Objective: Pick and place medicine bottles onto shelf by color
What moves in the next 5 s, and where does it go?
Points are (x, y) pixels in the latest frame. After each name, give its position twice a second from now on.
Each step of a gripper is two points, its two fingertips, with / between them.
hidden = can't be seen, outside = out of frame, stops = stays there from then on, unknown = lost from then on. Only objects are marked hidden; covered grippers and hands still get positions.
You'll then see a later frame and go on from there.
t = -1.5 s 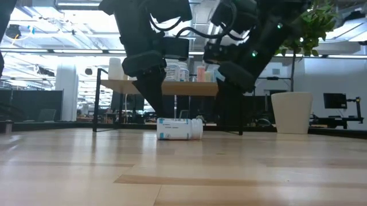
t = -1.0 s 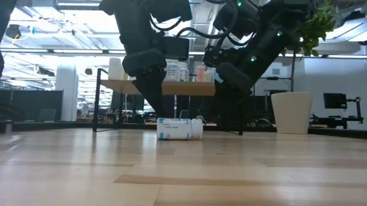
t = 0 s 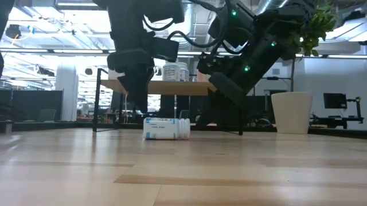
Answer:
white medicine bottle with blue label: (166, 129) (165, 127) (164, 126) (161, 122) (158, 118) (159, 117) (174, 124) (183, 129) (183, 129) (178, 129) (173, 129)
robot's left gripper: (144, 111)/(144, 111) (145, 112)/(145, 112) (146, 117)/(146, 117) (142, 118)/(142, 118) (141, 118)/(141, 118) (141, 118)/(141, 118) (152, 118)/(152, 118) (148, 117)/(148, 117) (153, 116)/(153, 116) (158, 115)/(158, 115) (141, 110)/(141, 110)
robot's right gripper: (198, 125)/(200, 125) (197, 126)/(199, 125) (193, 122)/(195, 122) (180, 106)/(182, 108) (175, 99)/(177, 100) (173, 94)/(175, 95) (174, 79)/(176, 80) (213, 106)/(214, 105) (218, 121)/(218, 121) (211, 132)/(213, 131) (203, 125)/(204, 125)

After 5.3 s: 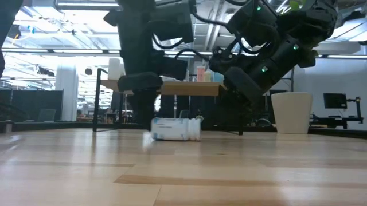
white medicine bottle with blue label: (175, 129) (188, 121) (194, 117) stops
robot's left gripper: (148, 129)/(148, 129) (156, 132)/(156, 132) (174, 126)/(174, 126) (143, 107)/(143, 107) (126, 107)/(126, 107) (137, 103)/(137, 103) (147, 94)/(146, 92) (147, 86)/(144, 83) (103, 95)/(98, 94) (98, 64)/(93, 63) (80, 52)/(72, 49)
robot's right gripper: (202, 125)/(204, 125) (200, 98)/(201, 99) (197, 84)/(198, 86) (234, 64)/(233, 67) (285, 113)/(281, 116) (269, 112)/(266, 115) (253, 94)/(250, 101) (243, 105)/(242, 116) (211, 95)/(214, 108) (205, 89)/(210, 104) (206, 92)/(211, 107)

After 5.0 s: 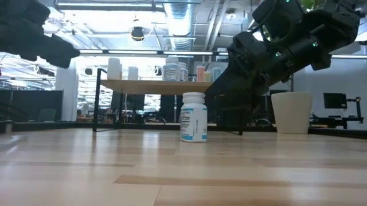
robot's right gripper: (206, 92)/(211, 107) (214, 73)/(216, 87) (184, 4)/(190, 16) (180, 40)/(188, 41) (188, 61)/(191, 61) (183, 71)/(185, 71) (183, 63)/(185, 63) (163, 10)/(165, 12) (110, 42)/(113, 43) (106, 54)/(109, 55) (116, 60)/(119, 61)

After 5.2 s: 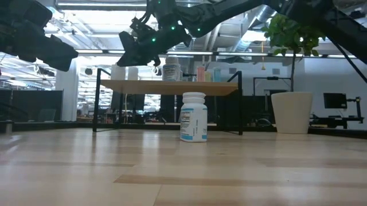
robot's right gripper: (118, 61)/(121, 62) (128, 35)/(130, 37) outside/(202, 1) (275, 59)/(276, 61) (253, 70)/(256, 75) (229, 61)/(241, 76) outside/(214, 24) outside (178, 67)/(205, 77) (183, 88)/(210, 93) (177, 109)/(205, 111)

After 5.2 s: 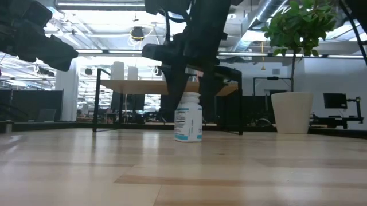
white medicine bottle with blue label: (189, 117) (181, 98) (174, 78) (167, 59) (171, 62) (172, 63) (174, 64) (175, 66) stops
robot's right gripper: (176, 111)/(200, 113) (166, 78)/(179, 82) (154, 32)/(162, 39) (165, 50)/(170, 54) (169, 54)/(173, 57) (171, 55)/(174, 58) (170, 55)/(175, 58) (165, 36)/(170, 41) outside (224, 22)/(222, 33) (261, 26)/(254, 37)

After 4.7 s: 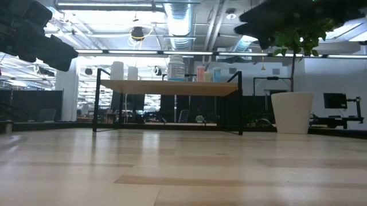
robot's right gripper: (238, 19)/(233, 32) (272, 31)/(265, 41) (288, 55)/(281, 63) (295, 70)/(288, 76) stops

